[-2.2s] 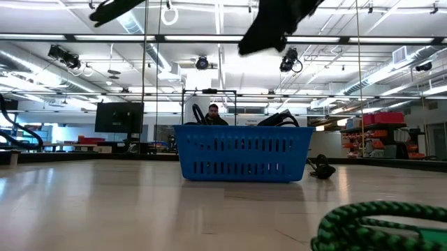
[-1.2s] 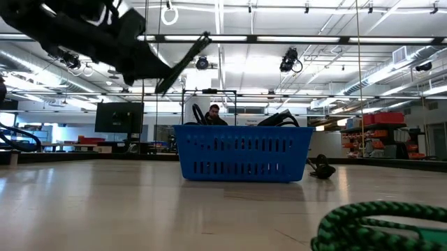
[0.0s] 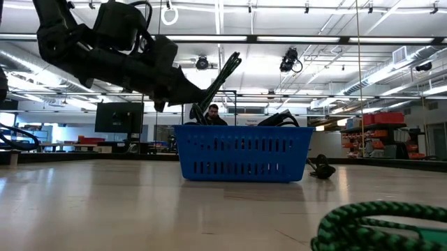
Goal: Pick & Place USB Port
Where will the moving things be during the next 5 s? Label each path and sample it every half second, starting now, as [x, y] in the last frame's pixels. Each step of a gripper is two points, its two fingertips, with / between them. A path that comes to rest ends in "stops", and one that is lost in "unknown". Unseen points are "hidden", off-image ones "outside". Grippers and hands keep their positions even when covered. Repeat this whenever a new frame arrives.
thin green cable bundle: [217, 86] [216, 93] [224, 106] [223, 122] [228, 129] stops
robot's left gripper: [209, 99]/[209, 99] [208, 107]/[208, 107] [218, 116]/[218, 116] [212, 133]/[212, 133] [212, 134]/[215, 132] [217, 121]/[223, 115] [225, 108]/[227, 97] stops
robot's right gripper: outside outside outside outside outside [294, 6]/[291, 13] [326, 79]/[320, 87] [330, 130]/[324, 134] [327, 152]/[318, 154] [329, 157]/[321, 160] [315, 170]/[310, 170]

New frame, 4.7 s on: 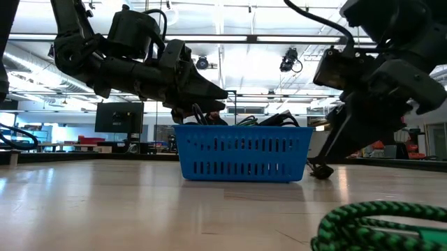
blue plastic basket: [243, 153] [231, 152] [228, 152] [227, 152] [227, 152] [227, 152] [227, 152] [218, 152] stops
black cable with plugs: [320, 169] [317, 169] [318, 168] [318, 167] [318, 168] [318, 168] [321, 170] [323, 154] [304, 97] [275, 67] [242, 80]
robot's right gripper: [327, 163]/[320, 164] [316, 174]/[315, 173] [314, 154]/[314, 154] [323, 141]/[318, 143] [323, 148]/[312, 152] [316, 156]/[306, 159] [309, 172]/[308, 172] [293, 147]/[293, 147] [291, 88]/[291, 88] [251, 35]/[251, 35] [202, 50]/[202, 50]

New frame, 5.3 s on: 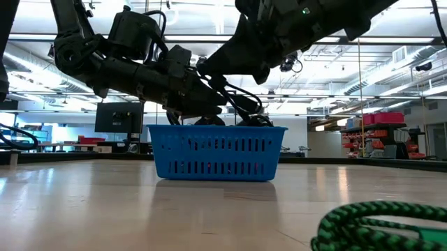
black cable with plugs: [231, 93] [219, 102] [206, 111] [199, 116] stops
coiled black cable: hidden hidden hidden hidden hidden hidden hidden hidden [439, 128] [364, 113] [271, 96]
robot's left gripper: [222, 111]/[227, 103] [222, 112]/[226, 104] [221, 114]/[226, 106] [220, 117]/[225, 110] [220, 117]/[225, 109] [220, 117]/[225, 110] [220, 117]/[224, 111] stops
robot's right gripper: [203, 69]/[203, 69] [205, 73]/[206, 75] [202, 47]/[201, 57] [300, 37]/[292, 57] outside outside outside outside outside [306, 62]/[306, 62] [234, 72]/[234, 72]

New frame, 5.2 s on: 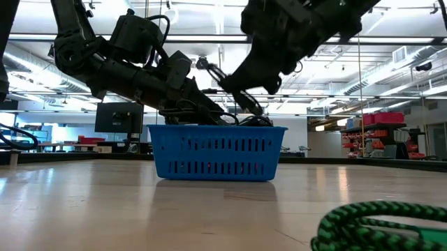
coiled black cable: [233, 89] [235, 94] [237, 100] [232, 105] [232, 111] [233, 114] stops
robot's left gripper: [218, 120]/[223, 114] [218, 120]/[223, 114] [212, 121]/[219, 117] [211, 121]/[218, 117] [212, 122]/[219, 117] [223, 110]/[223, 97] [228, 81]/[224, 58] [275, 26]/outside [329, 103]/[356, 70] [342, 117]/[383, 63] [435, 165]/outside
robot's right gripper: [227, 88]/[227, 88] [232, 99]/[232, 100] [232, 100]/[232, 100] [230, 91]/[229, 99] [216, 70]/[216, 82] [234, 74]/[234, 81] [258, 91]/[258, 94] [276, 93]/[278, 95] [290, 94]/[292, 96] [286, 92]/[289, 93] [285, 90]/[287, 92]

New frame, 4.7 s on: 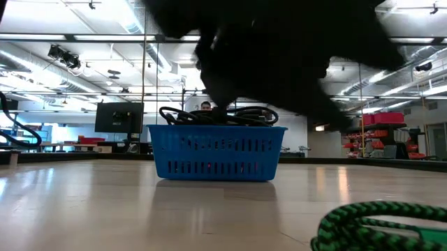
green and black braided cable: [391, 230] [391, 230] [388, 226] [413, 173] [328, 111] [253, 67] [227, 95] [224, 109] [227, 115] [227, 123] [227, 123]
robot's left gripper: [352, 128]/[401, 78] [378, 210]/[440, 208] outside outside [258, 70]/[258, 70] [209, 66]/[209, 65] [203, 98]/[203, 98] [206, 119]/[207, 119] [207, 127]/[211, 125] [208, 111]/[216, 107] [180, 95]/[185, 94]
robot's right gripper: [286, 91]/[288, 93] [285, 90]/[287, 92] [285, 91]/[287, 93] [289, 94]/[291, 95] [306, 106]/[308, 106] [303, 104]/[305, 104] [295, 100]/[298, 100] [287, 94]/[290, 95] [287, 94]/[290, 95] [287, 97]/[290, 98] [277, 103]/[278, 107]

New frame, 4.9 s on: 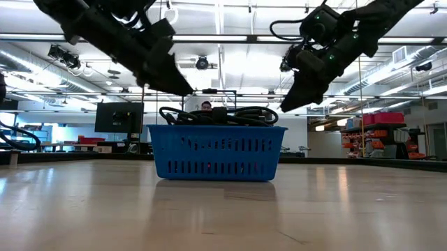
robot's left gripper: [189, 93]/[195, 91] [139, 116]/[144, 115] [129, 123]/[129, 121] [129, 123]/[129, 121] [132, 94]/[133, 88] [122, 43]/[120, 30] [121, 38]/[118, 24] [122, 41]/[120, 28] [123, 55]/[122, 43] [123, 69]/[121, 59] [120, 63]/[115, 52]
robot's right gripper: [281, 107]/[283, 111] [282, 98]/[281, 104] [312, 86]/[307, 94] [312, 91]/[308, 98] [324, 62]/[319, 71] outside outside outside outside/[362, 5] [350, 55]/[346, 58] [350, 58]/[346, 61]

